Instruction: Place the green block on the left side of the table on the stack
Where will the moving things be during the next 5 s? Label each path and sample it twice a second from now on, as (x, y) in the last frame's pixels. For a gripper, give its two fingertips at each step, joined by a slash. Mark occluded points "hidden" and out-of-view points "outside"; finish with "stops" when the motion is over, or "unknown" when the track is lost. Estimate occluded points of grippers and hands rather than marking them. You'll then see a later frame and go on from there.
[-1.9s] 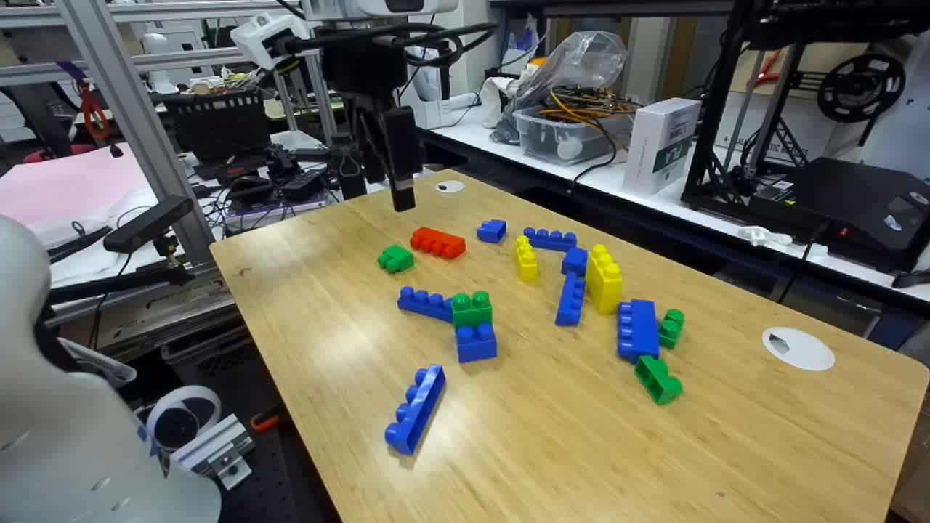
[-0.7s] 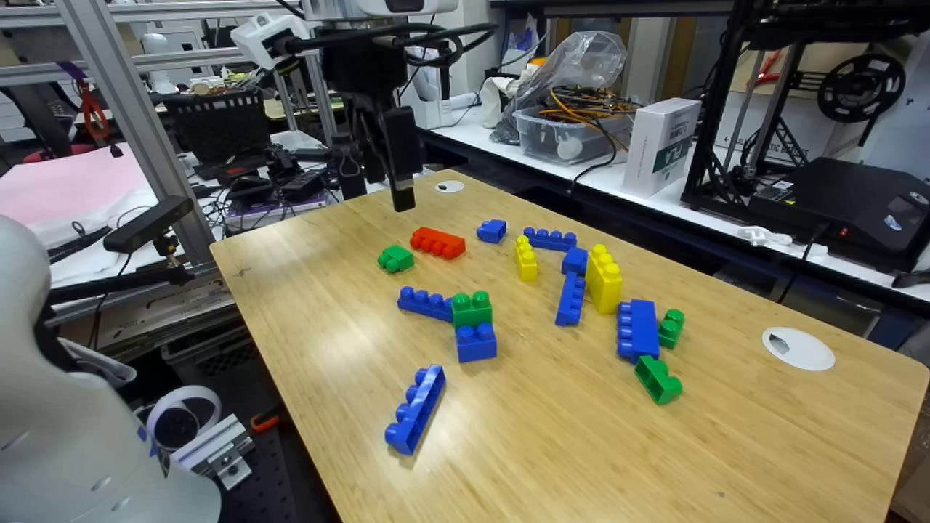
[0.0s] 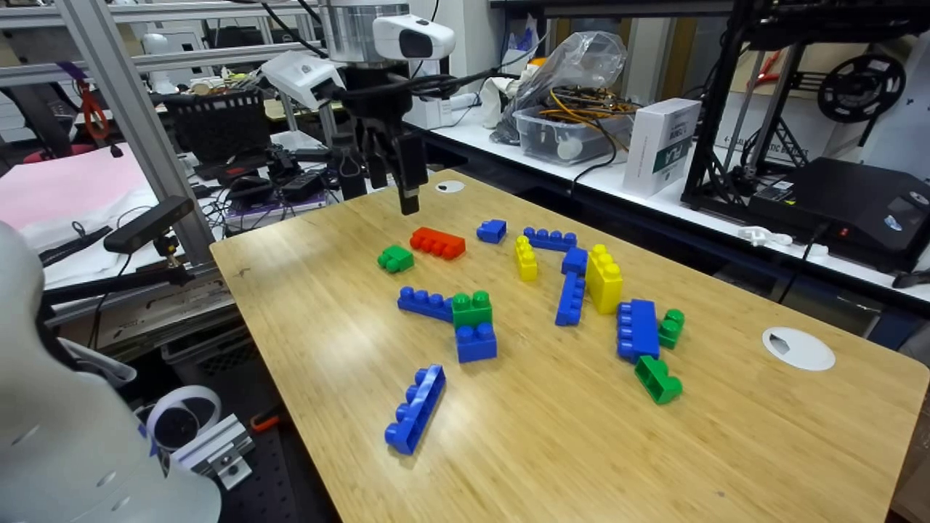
black two-finger gripper: (379, 186)/(411, 212) (386, 190)/(418, 212) (392, 193)/(424, 212) (407, 203)/(436, 219) (402, 215)/(431, 231) (394, 222)/(421, 238) (392, 222)/(418, 238) (388, 226)/(414, 242) (381, 232)/(406, 249) (371, 237)/(395, 255) (375, 244)/(399, 260)

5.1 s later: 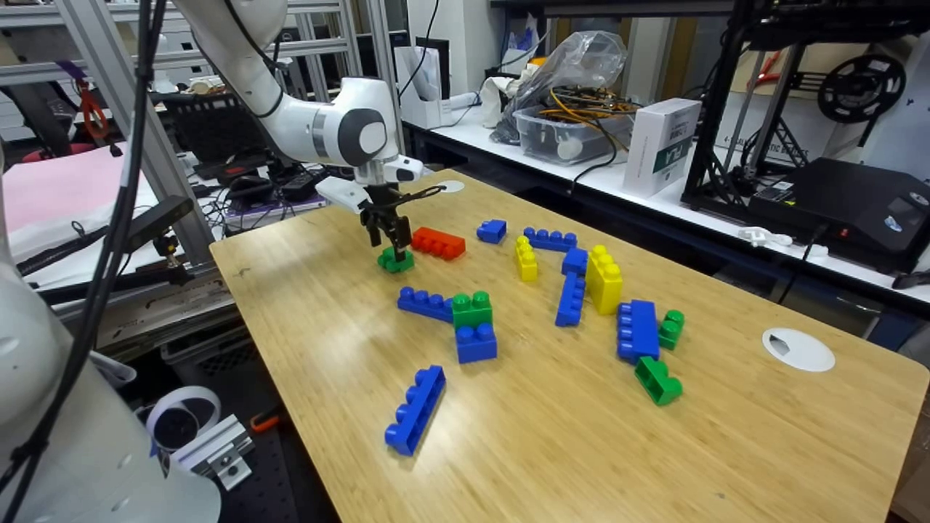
small green block: (395, 260) (395, 260) (394, 259) (394, 259) (395, 253) (396, 242) (398, 231) (412, 230) hidden hidden hidden
black two-finger gripper: (376, 245)/(401, 261) (376, 247)/(402, 263) (375, 250)/(399, 265) (377, 252)/(397, 265) (382, 248)/(398, 259) (386, 238)/(399, 249) (390, 228)/(401, 240) (407, 230)/(415, 243) (419, 248)/(428, 261) (426, 277)/(437, 291) (430, 303)/(448, 313)

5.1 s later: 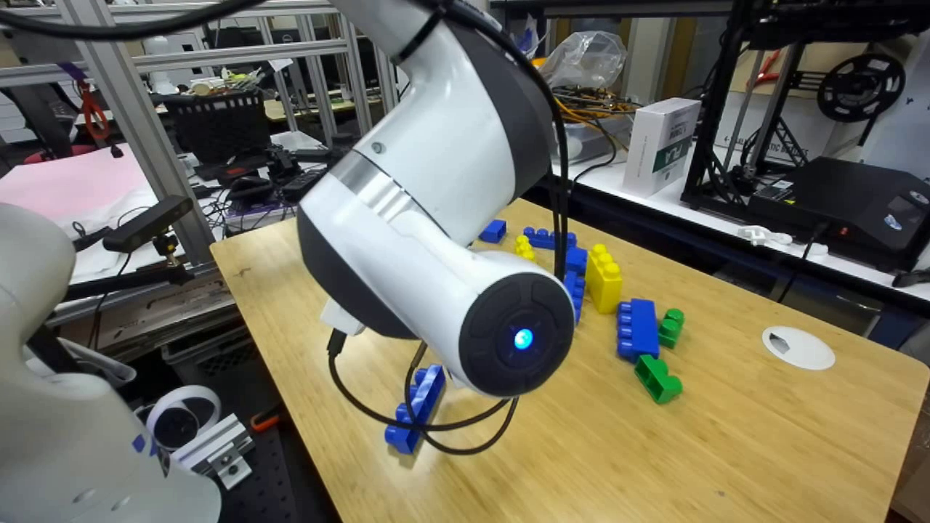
small green block: hidden hidden hidden hidden hidden hidden (542, 278) (535, 295) (523, 304) (508, 305) (492, 306)
black two-finger gripper: (430, 307)/(449, 315) (427, 312)/(457, 307) (427, 312)/(461, 298) (427, 312)/(461, 298) (441, 308)/(475, 291) (491, 295)/(526, 274) (524, 291)/(562, 271) (514, 304)/(558, 288) (500, 312)/(547, 300) (484, 313)/(532, 301) (469, 314)/(517, 303)

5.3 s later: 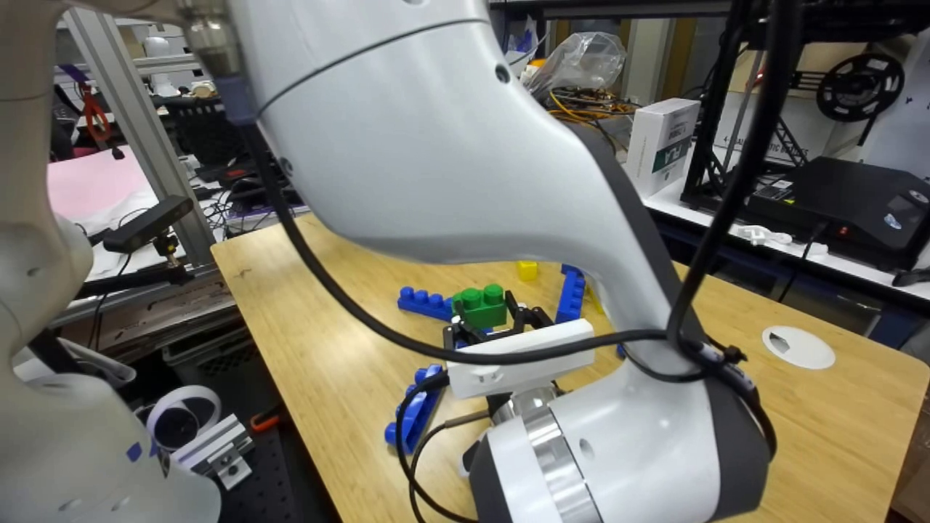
small green block: (484, 307) (490, 330) (478, 336) (475, 321) (471, 310) (468, 307) (468, 312) (470, 313) (472, 315) (474, 315) hidden
black two-finger gripper: (461, 314)/(509, 304) (468, 337)/(514, 327) (455, 341)/(501, 331) (451, 328)/(498, 318) (448, 317)/(494, 307) (446, 315)/(491, 305) (446, 318)/(491, 309) (448, 320)/(493, 311) (450, 321)/(494, 313) stops

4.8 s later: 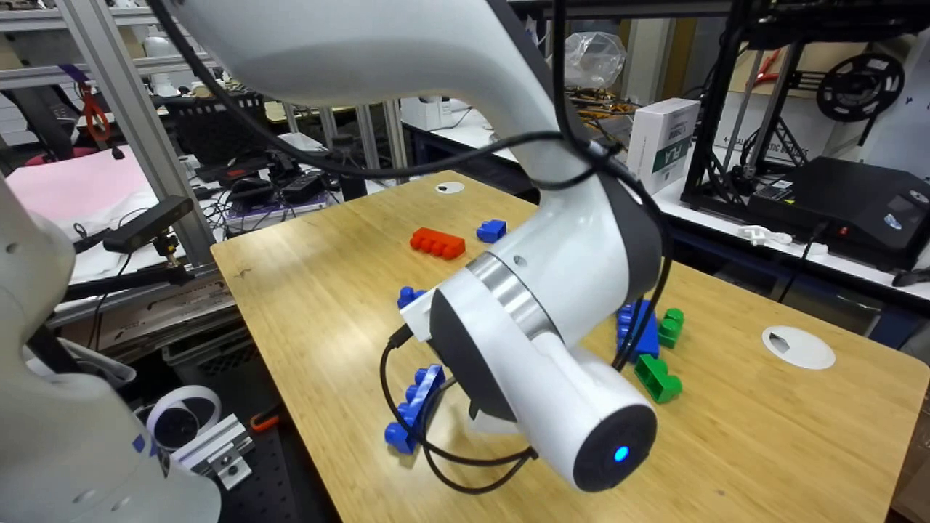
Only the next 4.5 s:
black two-finger gripper: (453, 325)/(491, 312) (458, 328)/(488, 308) (458, 323)/(487, 302) (456, 318)/(483, 297) (462, 319)/(479, 298) (467, 327)/(476, 303) (465, 338)/(472, 308) (454, 305)/(468, 298) (443, 272)/(464, 288) (433, 241)/(461, 279)

